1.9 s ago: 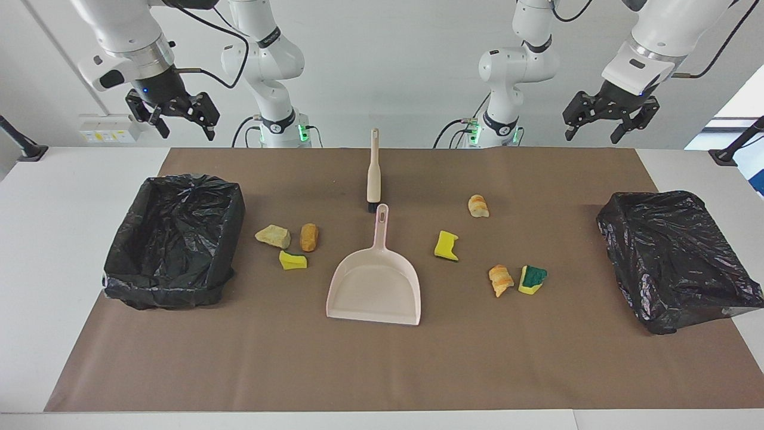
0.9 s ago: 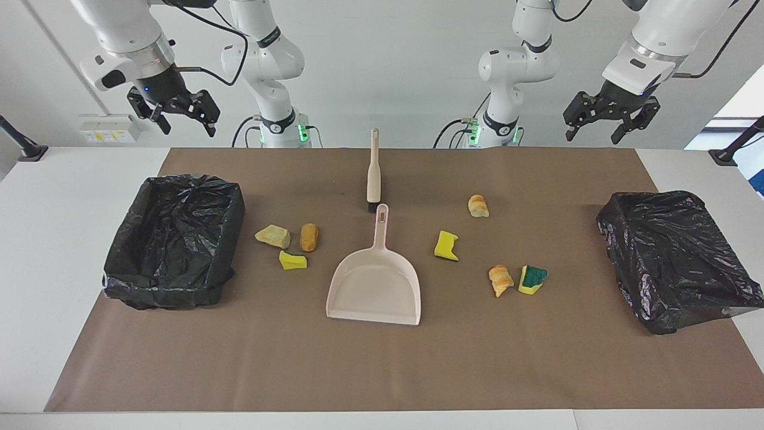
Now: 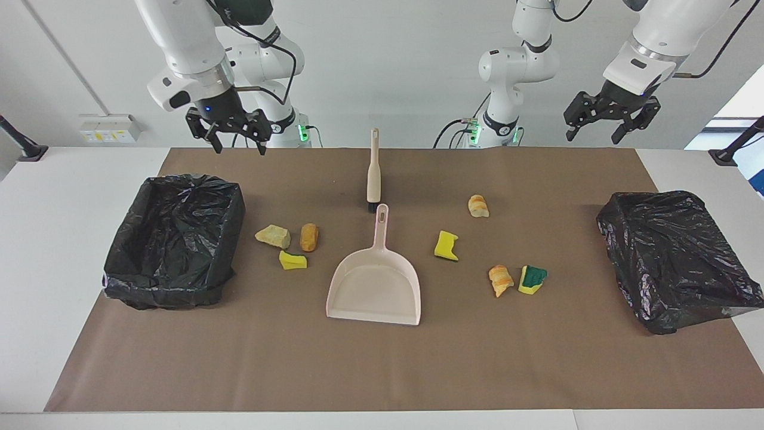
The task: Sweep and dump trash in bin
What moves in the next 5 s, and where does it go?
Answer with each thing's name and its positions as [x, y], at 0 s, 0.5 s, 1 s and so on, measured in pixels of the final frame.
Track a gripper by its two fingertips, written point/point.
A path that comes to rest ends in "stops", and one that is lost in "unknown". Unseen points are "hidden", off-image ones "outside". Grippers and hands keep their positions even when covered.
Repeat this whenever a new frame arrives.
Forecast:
pink dustpan: [375, 279] [375, 279] [375, 279] [375, 279] [375, 279] [364, 290] [347, 289] [337, 282] [336, 278] [339, 277] [357, 265]
wooden-handled brush: [374, 173] [374, 173] hidden hidden hidden [374, 173] [374, 173] [374, 173] [373, 173] [379, 175] [440, 201]
robot's left gripper: [572, 138]/[614, 141] [568, 138]/[611, 141] [528, 140]/[569, 146] [490, 142]/[527, 150] [455, 143]/[489, 151] [416, 141]/[446, 148] [377, 141]/[405, 147] [364, 148]/[390, 153] [372, 153]/[380, 155] [393, 156]/[401, 156] [450, 185]/[458, 184]
robot's right gripper: [225, 153]/[265, 155] [322, 209]/[357, 214] [372, 221]/[404, 225] [367, 225]/[398, 230] [368, 229]/[392, 232] [360, 241]/[372, 240] [311, 241]/[322, 236] [283, 248]/[291, 239] [284, 257]/[291, 247] [289, 257]/[295, 247] [313, 249]/[318, 239]

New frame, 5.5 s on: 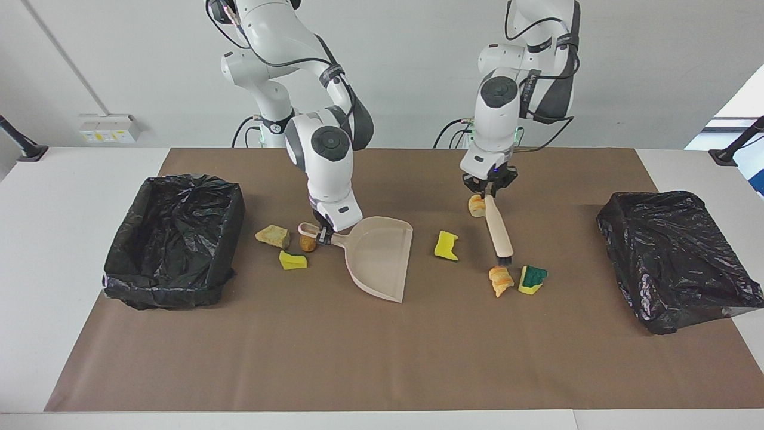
wooden-handled brush: [497, 225] [528, 240] [543, 266] [503, 255] [480, 246] [452, 226] [482, 208] [502, 188] [500, 181] [473, 189] [459, 205]
notched yellow sponge piece: [446, 246] [446, 246] [446, 246] [446, 246] [441, 242] [423, 230] stops
green and yellow sponge piece: [532, 279] [531, 279] [526, 279] [482, 268] [462, 259] [428, 250] [421, 248] stops
golden croissant: [500, 281] [500, 281] [500, 281] [467, 280] [453, 278] [438, 274] stops
small pale bread roll: [479, 207] [479, 207] [479, 207] [479, 207] [479, 207] [479, 207] [479, 207] [479, 207] [479, 207] [476, 211] [463, 230]
robot's left gripper: [520, 209]/[529, 207] [564, 238]/[574, 238] [544, 240]/[553, 241] [502, 226]/[511, 228] [458, 211]/[466, 212] [442, 197]/[451, 198] [474, 180]/[483, 180] [495, 159]/[504, 157] [475, 163]/[482, 159] [452, 176]/[458, 172] [437, 196]/[443, 192]

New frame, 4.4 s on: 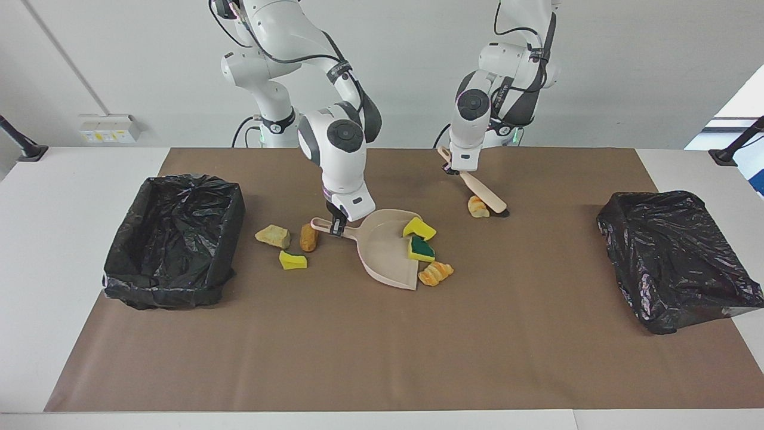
wooden-handled brush: [476, 185] [463, 202] [447, 214] [437, 221] [426, 220] [433, 233] [453, 253] [446, 251] [413, 226] [423, 216] [454, 201]
notched yellow sponge piece: [419, 228] [419, 228] [415, 227] [413, 227] [398, 227] [390, 227] [390, 227] [387, 228] [380, 230] [377, 233] [370, 236]
green and yellow sponge piece: [421, 248] [421, 248] [414, 248] [409, 247] [400, 247] [395, 247] [395, 247] [388, 248] [375, 250] [373, 253] [365, 255]
golden croissant: [436, 274] [436, 274] [436, 274] [436, 274] [436, 274] [436, 274] [436, 274] [420, 266] [389, 250] [386, 253] [378, 256]
small pale bread roll: [479, 207] [468, 227] [445, 241] [432, 250] [423, 250] [423, 254] [429, 257] [419, 245] [397, 221] [389, 222] [384, 225]
robot's left gripper: [456, 173]/[461, 168] [439, 194]/[445, 189] [426, 203]/[433, 200] [407, 197]/[415, 195] [402, 192]/[410, 191] [436, 218]/[445, 218] [461, 235]/[470, 237] [440, 218]/[449, 220] [409, 197]/[418, 199] [423, 192]/[432, 193] [447, 166]/[456, 167]
robot's right gripper: [339, 237]/[342, 227] [339, 237]/[342, 227] [339, 237]/[342, 227] [339, 237]/[342, 227] [339, 237]/[342, 227] [339, 237]/[342, 227] [339, 237]/[342, 227] [339, 237]/[342, 227] [339, 236]/[342, 227] [339, 236]/[341, 227] [324, 238]/[327, 228]

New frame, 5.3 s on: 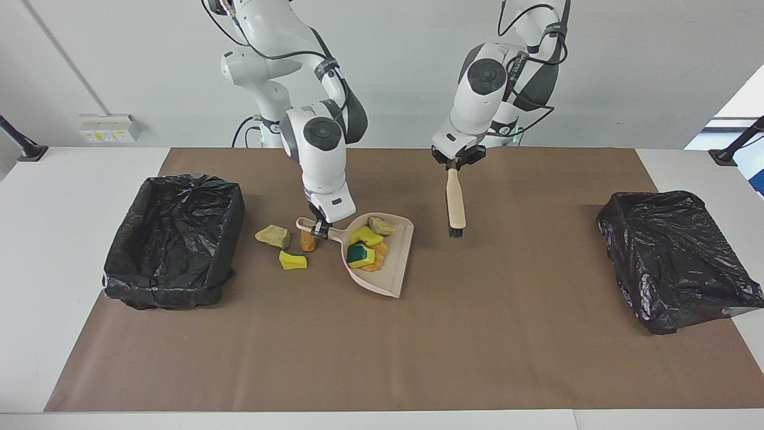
pink dustpan: [372, 251] [271, 219] [173, 204] [116, 202] [116, 209] [122, 212] [126, 214] [119, 212] [112, 203] [115, 191] [169, 208]
wooden-handled brush: [455, 197] [410, 162] [405, 161] stops
notched yellow sponge piece: [366, 237] [265, 201] [168, 187] [111, 187] [119, 197] [130, 201] [134, 203] [137, 209] [155, 215] [174, 215] [190, 221]
green and yellow sponge piece: [361, 256] [249, 220] [150, 204] [93, 203] [104, 214] [118, 220] [122, 222] [132, 228] [163, 241] [186, 250] [186, 250]
golden croissant: [375, 257] [271, 226] [173, 211] [115, 211] [126, 221] [138, 227] [142, 228] [147, 233] [165, 241] [172, 241] [172, 241]
small pale bread roll: [381, 226] [293, 194] [198, 182] [144, 183] [149, 191] [157, 194] [161, 196] [156, 197] [163, 203] [166, 209] hidden
robot's left gripper: [434, 154]/[442, 154] [398, 140]/[405, 139] [397, 140]/[404, 139] [397, 142]/[407, 142] [396, 150]/[423, 150] [434, 161]/[467, 163] [494, 147]/[533, 150] [540, 130]/[583, 133] [548, 134]/[592, 140] stops
robot's right gripper: [293, 223]/[299, 214] [215, 189]/[224, 180] [111, 172]/[122, 163] [52, 169]/[64, 161] [45, 180]/[54, 171] [60, 188]/[69, 178] [63, 190]/[71, 180] [55, 184]/[63, 174] [45, 177]/[54, 166] [36, 142]/[48, 133] [133, 163]/[147, 158]

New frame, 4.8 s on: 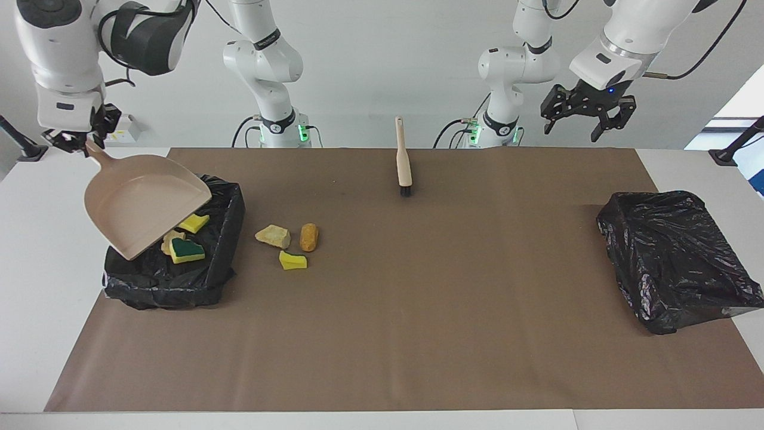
pink dustpan: [141, 199] [218, 222] [325, 262] [382, 268] [405, 277] [402, 283] stops
robot's right gripper: [85, 154]/[99, 147] [212, 174]/[227, 171] [322, 209]/[334, 210] [391, 217]/[403, 218] [401, 228]/[412, 229] [393, 234]/[405, 234] [394, 240]/[406, 239] [382, 222]/[414, 222] [373, 162]/[407, 160] [381, 128]/[410, 126] [384, 131]/[411, 129]

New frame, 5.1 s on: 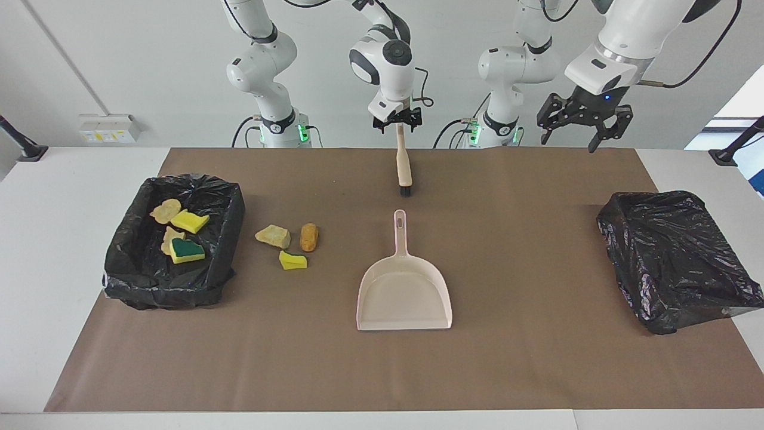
pink dustpan: [403, 287] [403, 287] [403, 287] [403, 287] [403, 285] [403, 283] [407, 270] [417, 242] [415, 231] [414, 225] [415, 223]
wooden-handled brush: [402, 159] [402, 159] [401, 159] [393, 160] [366, 165] [328, 173] [301, 186] [293, 207] [313, 210] [302, 210] [299, 211]
pale yellow bread chunk: [273, 237] [273, 237] [273, 237] [273, 237] [273, 237] [273, 237] [278, 236] [291, 235] [321, 231] [343, 228] [343, 228]
brown oval nugget: [309, 237] [309, 237] [309, 237] [309, 237] [309, 237] [309, 237] [312, 237] [318, 237] [345, 232] [365, 228] [365, 228]
small yellow sponge piece: [292, 260] [292, 260] [292, 260] [292, 260] [292, 260] [292, 260] [295, 260] [303, 260] [317, 262] [313, 264] [305, 262]
robot's left gripper: [546, 142]/[590, 149] [477, 187]/[517, 195] [405, 222]/[439, 229] [387, 236]/[419, 242] [393, 243]/[413, 246] [405, 237]/[416, 239] [437, 208]/[446, 214] [452, 207]/[458, 216] [445, 203]/[450, 212] [449, 199]/[453, 207] [450, 199]/[453, 207]
robot's right gripper: [384, 132]/[411, 130] [387, 134]/[412, 132] [393, 137]/[404, 136] [393, 139]/[401, 139] [359, 130]/[367, 131] [307, 147]/[316, 149] [257, 182]/[266, 183] [269, 187]/[278, 186] [317, 181]/[326, 179] [285, 177]/[294, 176] [294, 181]/[303, 180]

